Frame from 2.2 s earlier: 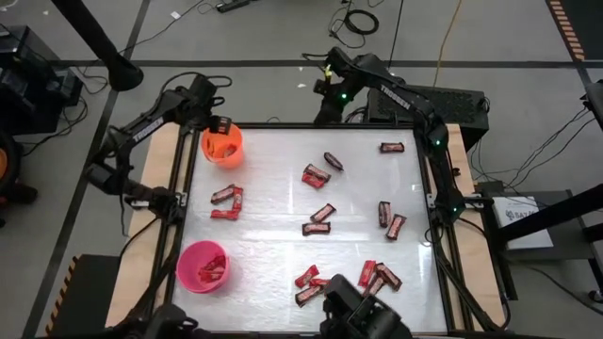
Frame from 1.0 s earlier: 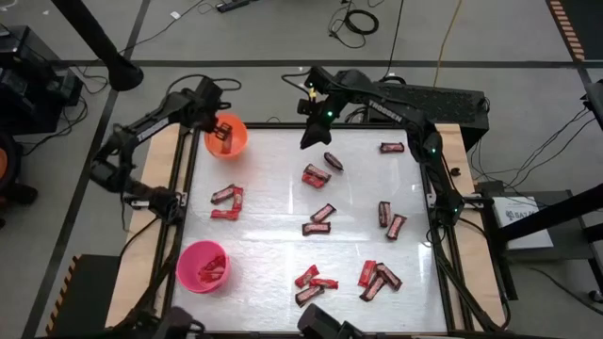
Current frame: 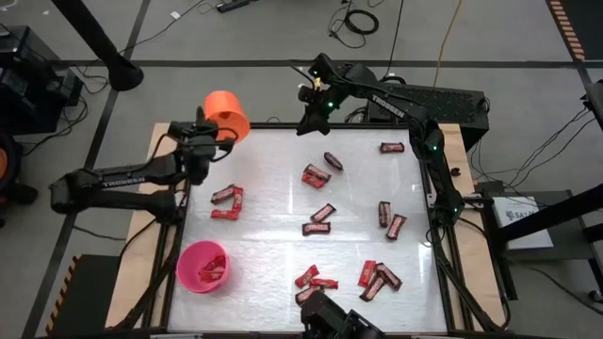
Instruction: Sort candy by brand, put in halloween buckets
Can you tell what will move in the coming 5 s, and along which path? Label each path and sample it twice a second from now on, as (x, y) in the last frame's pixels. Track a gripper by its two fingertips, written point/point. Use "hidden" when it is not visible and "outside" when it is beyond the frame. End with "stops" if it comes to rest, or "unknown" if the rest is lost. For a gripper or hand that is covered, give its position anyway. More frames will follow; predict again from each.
orange bucket: (226, 117) (225, 131) (229, 129) (240, 116) (251, 105) (252, 105) (243, 108) (237, 129) (231, 149) (230, 153) (232, 147)
robot's left gripper: (206, 114)/(206, 114) (210, 129)/(210, 129) (223, 127)/(224, 127) (230, 115)/(230, 115) (244, 113)/(244, 113) (242, 111)/(242, 111) (228, 107)/(228, 107) (227, 110)/(227, 110) (220, 142)/(220, 142) (218, 139)/(218, 139) (215, 137)/(218, 138)
robot's right gripper: (297, 134)/(296, 130) (294, 128)/(294, 123) (290, 124)/(290, 119) (282, 115)/(283, 111) (268, 99)/(270, 94) (270, 98)/(272, 94) (288, 113)/(289, 108) (281, 119)/(281, 113) (270, 136)/(269, 130) (271, 167)/(270, 162) (268, 172)/(268, 166)

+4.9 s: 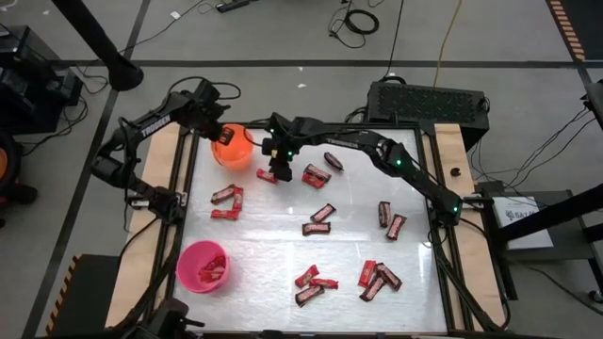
red candy bar: (268, 176) (268, 177) (268, 178) (269, 179) (271, 197) (273, 196) hidden hidden hidden hidden (241, 252)
robot's left gripper: (217, 138)/(219, 139) (213, 132)/(219, 135) (212, 121)/(218, 125) (210, 122)/(216, 127) (212, 126)/(217, 132) (208, 133)/(214, 140) (207, 134)/(212, 141) (206, 134)/(212, 140) (206, 133)/(211, 140) (206, 132)/(211, 139) (204, 137)/(209, 144)
robot's right gripper: (269, 172)/(269, 166) (268, 174)/(269, 168) (269, 178)/(270, 172) (274, 181)/(275, 179) (261, 188)/(261, 188) (264, 195)/(265, 192) (264, 192)/(274, 182) (272, 205)/(279, 195) (272, 201)/(272, 200) (240, 205)/(240, 205) (224, 237)/(224, 237)

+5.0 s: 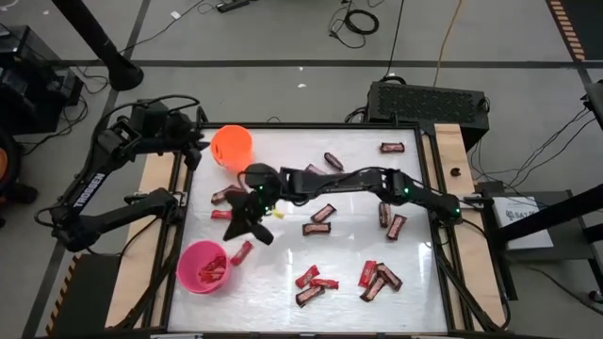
red candy bar: (241, 252) (241, 252) (241, 252) (241, 252) (241, 252) (241, 252) (241, 252) (240, 250) (224, 250) (207, 250) (200, 260)
robot's left gripper: (204, 137)/(209, 144) (191, 148)/(196, 153) (194, 155)/(198, 160) (224, 188)/(226, 194) (246, 217)/(244, 226) (255, 235)/(251, 243) (250, 241)/(245, 249) (248, 241)/(248, 241) (252, 226)/(252, 226) (208, 241)/(208, 241) (198, 260)/(198, 260)
robot's right gripper: (224, 237)/(224, 237) (244, 238)/(243, 234) (257, 252)/(254, 245) (284, 227)/(285, 220) (304, 178)/(307, 171) (321, 174)/(322, 166) (319, 174)/(320, 166) (318, 174)/(320, 166) (317, 186)/(318, 178) (314, 191)/(315, 183) (314, 191)/(314, 182)

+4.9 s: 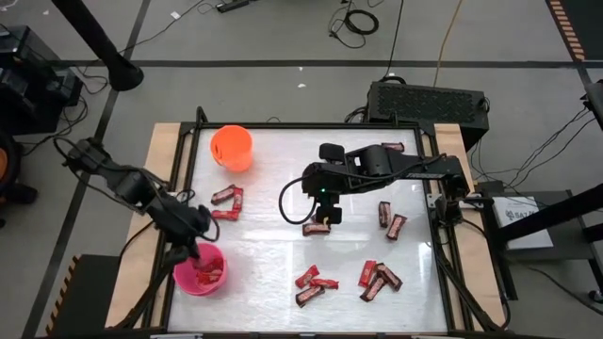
red candy bar: (198, 259) (209, 262) stops
red candy bar: (224, 215) (224, 215) (224, 215) (224, 215) (224, 215) (226, 217) (226, 219) (210, 240) (202, 258) (205, 266) (206, 267)
robot's left gripper: (199, 258)/(199, 258) (203, 254)/(203, 259) (230, 208)/(230, 215) (222, 208)/(223, 219) (224, 211)/(227, 221) (227, 214)/(228, 219) (227, 214)/(228, 217) (201, 247)/(201, 249) (200, 262)/(200, 265) (198, 254)/(198, 263) (241, 226)/(240, 235)
robot's right gripper: (314, 191)/(314, 183) (310, 188)/(311, 180) (310, 192)/(311, 184) (317, 202)/(318, 194) (318, 174)/(320, 167) (318, 172)/(319, 164) (318, 173)/(319, 165) (317, 181)/(318, 173) (313, 183)/(313, 175) (309, 182)/(310, 174) (324, 186)/(326, 178)

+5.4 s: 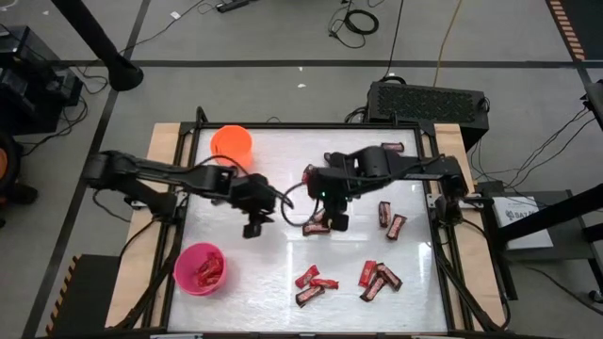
red candy bar: (313, 181) (313, 181) (313, 181) (309, 181) (289, 184) (246, 218) (217, 255) (209, 273) stops
red candy bar: (324, 283) (324, 283) (324, 283) (324, 283) (324, 283) (324, 283) (324, 283) (324, 283) (325, 282) (326, 278) (320, 266)
robot's left gripper: (274, 213)/(274, 221) (298, 187)/(298, 195) (312, 176)/(311, 184) (310, 181)/(309, 187) (294, 182)/(293, 185) (242, 220)/(242, 223) (207, 252)/(207, 255) (197, 261)/(197, 264) (197, 258)/(196, 266) (207, 244)/(204, 254) (253, 218)/(251, 228)
robot's right gripper: (326, 203)/(327, 195) (343, 232)/(345, 224) (349, 240)/(352, 233) (354, 238)/(357, 232) (351, 240)/(354, 234) (327, 235)/(329, 228) (347, 251)/(348, 245) (345, 279)/(343, 271) (335, 291)/(333, 284) (335, 286)/(335, 285) (329, 275)/(329, 275)

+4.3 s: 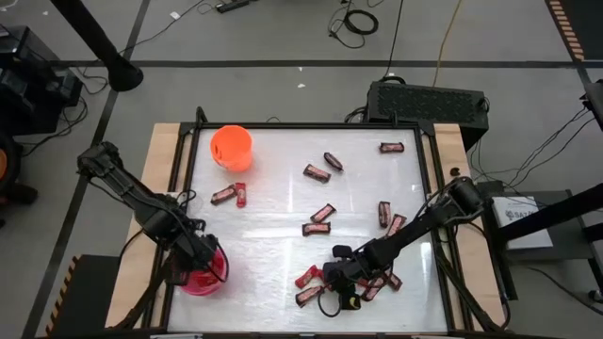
red candy bar: (326, 281) (325, 274) (305, 248) (298, 241) (298, 242) (299, 242) (301, 240) (300, 237) (300, 236) (274, 239) (230, 245)
robot's left gripper: (197, 259)/(194, 268) (235, 218)/(233, 228) (274, 225)/(270, 233) (291, 232)/(286, 239) (291, 231)/(287, 238) (295, 227)/(291, 234) (297, 221)/(294, 229) (301, 228)/(298, 235) (301, 230)/(300, 232) (289, 230)/(288, 232) (216, 244)/(216, 247)
robot's right gripper: (335, 289)/(335, 283) (336, 283)/(336, 283) (308, 257)/(308, 257) (302, 254)/(302, 254) (302, 256)/(302, 256) (305, 253)/(305, 253) (305, 252)/(305, 252) (304, 248)/(304, 248) (304, 249)/(304, 248) (312, 260)/(313, 253) (317, 257)/(318, 248)

